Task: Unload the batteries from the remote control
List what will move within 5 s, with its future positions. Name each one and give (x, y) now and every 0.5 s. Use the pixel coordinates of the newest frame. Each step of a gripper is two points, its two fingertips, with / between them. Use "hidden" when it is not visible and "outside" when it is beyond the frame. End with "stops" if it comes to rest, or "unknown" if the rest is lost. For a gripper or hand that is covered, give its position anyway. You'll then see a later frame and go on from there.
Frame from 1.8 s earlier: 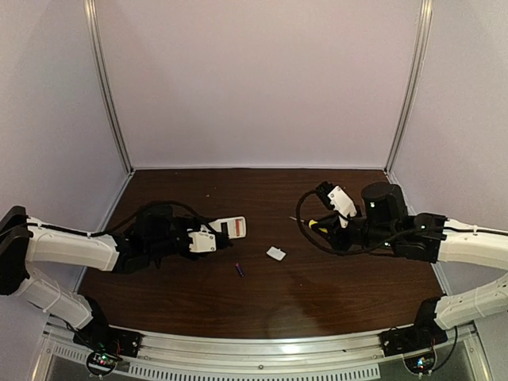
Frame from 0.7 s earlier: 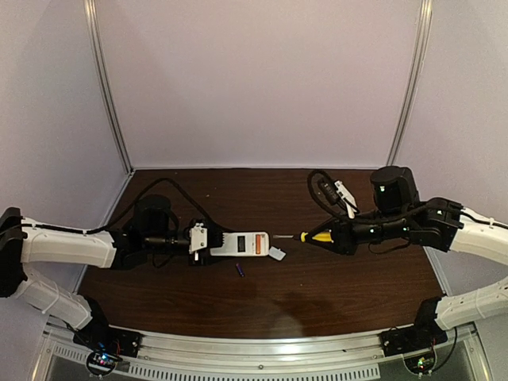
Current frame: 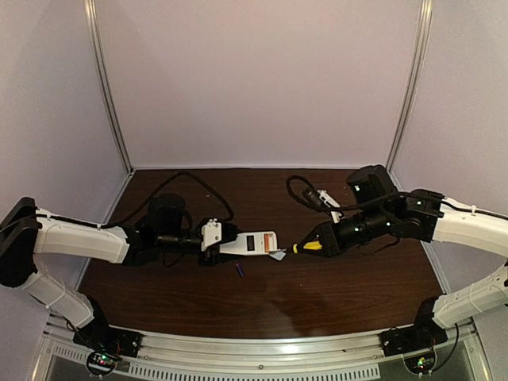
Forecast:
white remote control: (248, 244) (250, 242) (250, 242) (249, 243) (248, 246) (249, 250) (249, 254) (248, 257) (249, 258) (254, 260) (263, 275)
yellow-handled screwdriver: (299, 248) (301, 245) (301, 243) (299, 243) (298, 243) (298, 241) (297, 244) (295, 248) (296, 250) (300, 252) (307, 266)
orange battery: (266, 243) (268, 241) (269, 241) (268, 243) (267, 246) (267, 251) (267, 255) (266, 259) (266, 260) (271, 262) (280, 277)
left gripper: (243, 256)/(243, 232) (245, 255)/(245, 231) (246, 255)/(246, 230) (245, 256)/(245, 232) (245, 259)/(245, 235) (245, 263)/(246, 239) (244, 266)/(246, 243) (244, 269)/(245, 246) (245, 270)/(246, 247) (248, 272)/(251, 249) (259, 287)/(262, 264)
right gripper: (300, 251)/(299, 244) (300, 248)/(299, 241) (299, 247)/(299, 239) (298, 247)/(298, 240) (298, 246)/(298, 239) (298, 245)/(298, 238) (297, 247)/(297, 240) (295, 252)/(294, 245) (296, 253)/(295, 247) (300, 255)/(300, 249) (307, 269)/(305, 263)

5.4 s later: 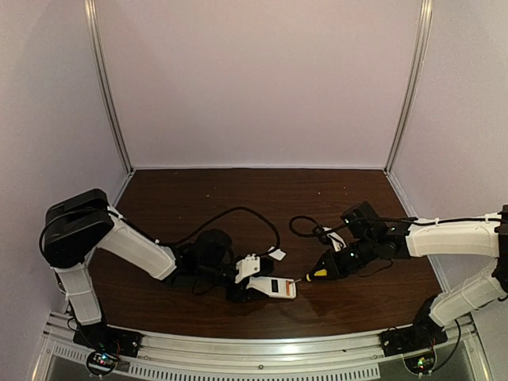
yellow-handled screwdriver: (311, 276) (310, 277) (312, 275) (311, 274) (310, 275) (310, 279) (310, 282) (313, 282) (314, 286) (312, 290) (309, 291)
right gripper: (312, 279)/(310, 274) (310, 280)/(309, 275) (312, 278)/(310, 272) (312, 277)/(310, 272) (311, 278)/(309, 273) (311, 282)/(309, 277) (310, 286)/(310, 279) (313, 286)/(313, 279) (315, 289)/(313, 283) (312, 293)/(310, 287) (310, 294)/(308, 288)

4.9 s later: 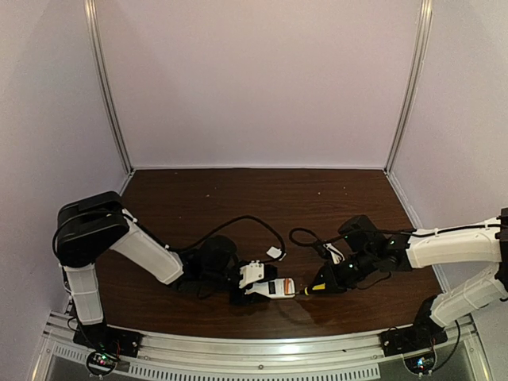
yellow-handled screwdriver: (310, 291) (308, 290) (310, 290) (310, 284) (306, 279) (303, 282) (304, 283) (306, 286) (305, 288) (305, 286) (306, 276)
orange battery: (286, 286) (287, 286) (287, 286) (287, 286) (287, 286) (284, 288) (284, 288) (285, 291) (285, 308) (294, 334) (297, 344)
right gripper: (310, 294)/(308, 288) (308, 294)/(306, 288) (310, 293)/(308, 287) (310, 287)/(308, 281) (306, 283)/(304, 277) (303, 286)/(301, 280) (304, 287)/(302, 281) (308, 289)/(305, 284) (306, 291)/(303, 286) (306, 289)/(303, 284) (306, 279)/(305, 273)

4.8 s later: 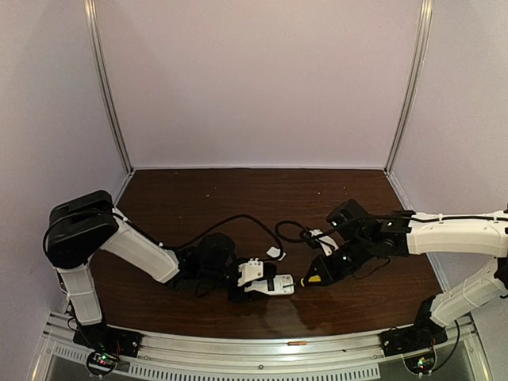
white remote control: (268, 285) (266, 276) (242, 262) (212, 255) (186, 262) (180, 264) stops
yellow-handled screwdriver: (306, 282) (308, 264) (312, 242) (316, 226) (318, 220) (317, 218) (317, 219) (318, 218) (312, 221) (297, 243) (284, 262)
left gripper: (267, 296)/(266, 275) (264, 287)/(262, 266) (244, 273)/(235, 255) (219, 261)/(202, 251) (194, 265)/(177, 259) (189, 266)/(172, 261) (190, 265)/(170, 260) (188, 262)/(167, 258) (197, 251)/(178, 247) (227, 259)/(217, 242) (252, 270)/(250, 247)
right gripper: (306, 285)/(304, 279) (308, 268)/(307, 260) (311, 246)/(313, 239) (314, 230)/(317, 223) (316, 224)/(318, 217) (314, 222)/(317, 215) (315, 222)/(317, 215) (315, 222)/(318, 215) (309, 225)/(311, 218) (296, 247)/(296, 239) (284, 267)/(283, 260)

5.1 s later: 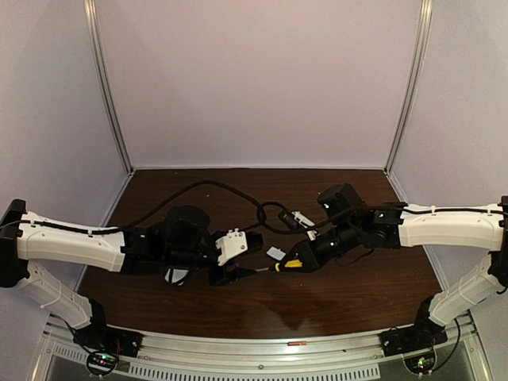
yellow-handled screwdriver: (281, 266) (281, 266) (280, 266) (280, 265) (279, 264) (269, 267) (247, 267) (224, 266) (207, 266) hidden hidden
left gripper: (256, 271)/(256, 249) (268, 274)/(269, 257) (271, 271)/(271, 266) (271, 270)/(271, 266) (271, 269)/(271, 266) (255, 275)/(254, 272) (237, 278)/(235, 275) (219, 280)/(216, 279) (205, 282)/(202, 281) (205, 282)/(200, 282) (209, 282)/(196, 281)
right gripper: (281, 271)/(280, 264) (280, 271)/(279, 264) (280, 271)/(279, 264) (283, 267)/(277, 259) (286, 264)/(275, 255) (290, 246)/(275, 236) (302, 239)/(287, 226) (314, 232)/(300, 217) (321, 228)/(309, 210) stops

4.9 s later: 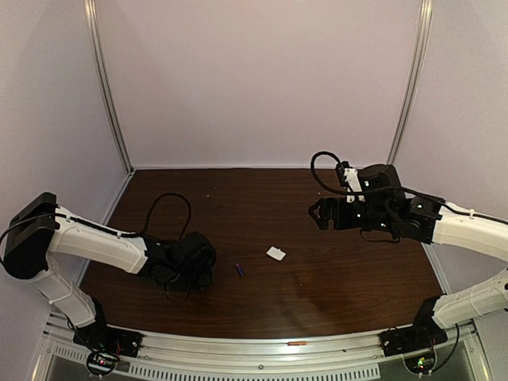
left gripper: (208, 282)/(196, 281) (217, 280)/(194, 278) (214, 264)/(192, 262) (171, 225)/(152, 223) (151, 222)/(132, 220) (142, 226)/(124, 225) (138, 231)/(121, 230) (140, 235)/(122, 233) (139, 228)/(121, 226) stops
right gripper: (321, 228)/(309, 210) (324, 230)/(311, 212) (327, 228)/(314, 209) (342, 220)/(330, 194) (353, 218)/(340, 208) (372, 220)/(361, 208) (386, 227)/(377, 215) (388, 230)/(380, 218) (385, 228)/(376, 216) stops

